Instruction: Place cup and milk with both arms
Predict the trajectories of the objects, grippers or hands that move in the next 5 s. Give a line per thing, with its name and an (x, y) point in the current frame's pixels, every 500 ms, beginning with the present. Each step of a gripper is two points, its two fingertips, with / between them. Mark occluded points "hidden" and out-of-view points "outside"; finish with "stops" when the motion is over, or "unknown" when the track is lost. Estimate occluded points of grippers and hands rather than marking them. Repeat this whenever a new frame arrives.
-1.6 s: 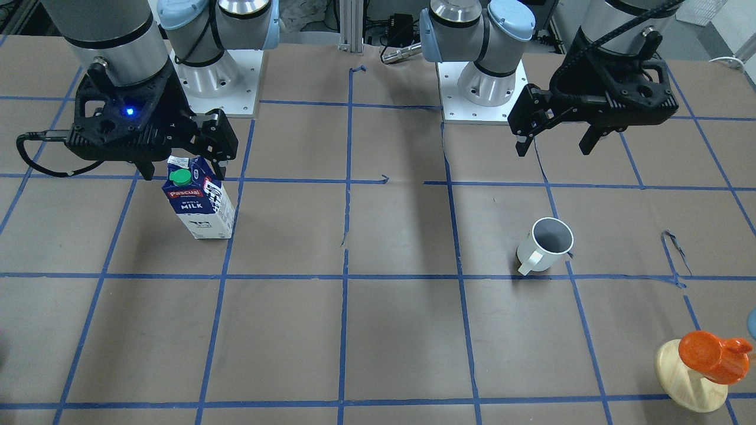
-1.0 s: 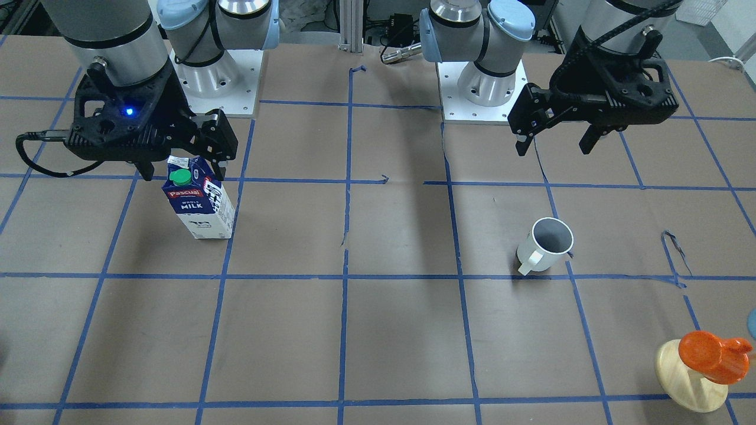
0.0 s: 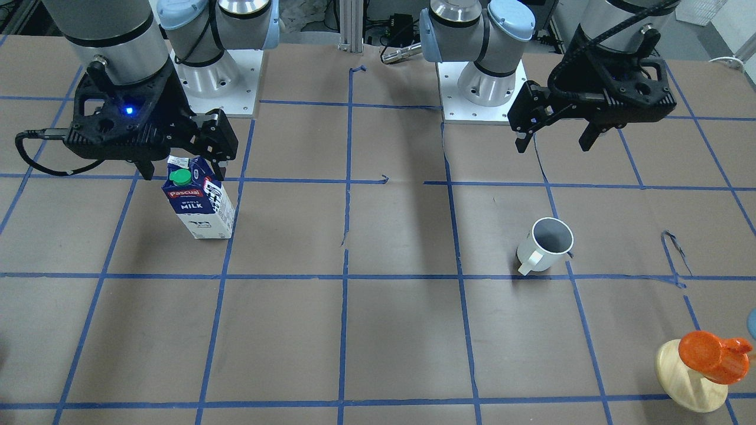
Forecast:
white mug: (545, 246) (545, 246) (545, 246) (545, 246) (545, 246) (545, 246) (543, 248) (541, 251) (512, 252) (416, 248) (368, 257)
robot's left gripper: (580, 147)/(522, 149) (582, 147)/(523, 149) (632, 173)/(576, 173) (642, 213)/(595, 214) (612, 236)/(570, 236) (593, 244)/(554, 244) (573, 248)/(550, 247) (571, 250)/(569, 250) (535, 252)/(534, 252) (428, 242)/(426, 243) (382, 253)/(380, 253)

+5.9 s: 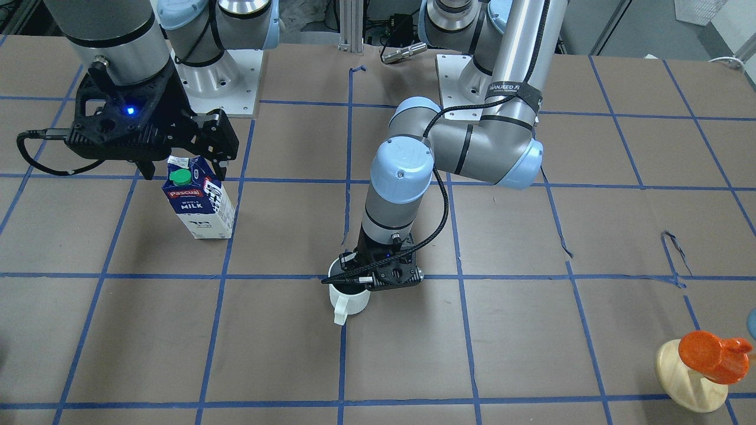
blue and white milk carton: (200, 198) (200, 198) (200, 198) (200, 198) (200, 198) (200, 198) (200, 198) (197, 218) (193, 247) (190, 275) (229, 282)
robot's left gripper: (372, 282)/(370, 282) (397, 286)/(370, 289) (511, 252)/(459, 252) (556, 170)/(499, 167) (569, 152)/(509, 150) stops
robot's right gripper: (221, 176)/(155, 174) (221, 176)/(154, 174) (222, 178)/(157, 177) (215, 179)/(155, 183) (200, 178)/(145, 181) (207, 176)/(157, 175) (209, 180)/(167, 179) (196, 183)/(176, 182) (182, 208)/(160, 207) (189, 252)/(164, 252) (258, 266)/(234, 264)

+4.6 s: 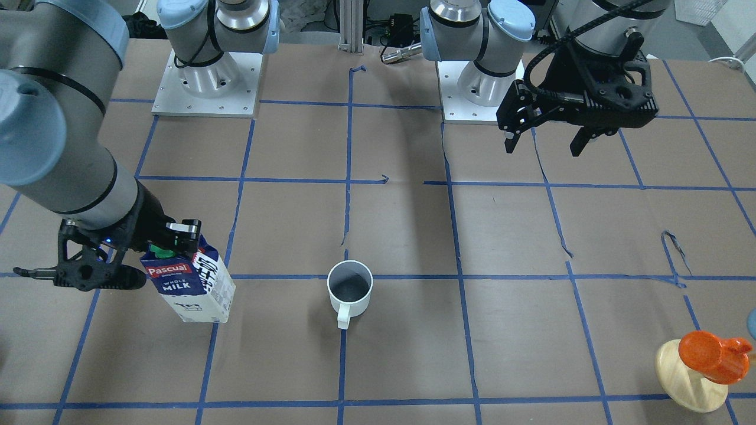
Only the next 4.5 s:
blue and white milk carton: (189, 279) (235, 282) (282, 286) (296, 286) stops
robot's right gripper: (198, 256)/(173, 255) (265, 268)/(242, 265) (298, 267)/(275, 265) (305, 263)/(284, 262) (313, 261)/(275, 259) (312, 242)/(257, 239) (290, 169)/(230, 170) (264, 139)/(202, 141) (228, 145)/(160, 146) (219, 147)/(150, 147)

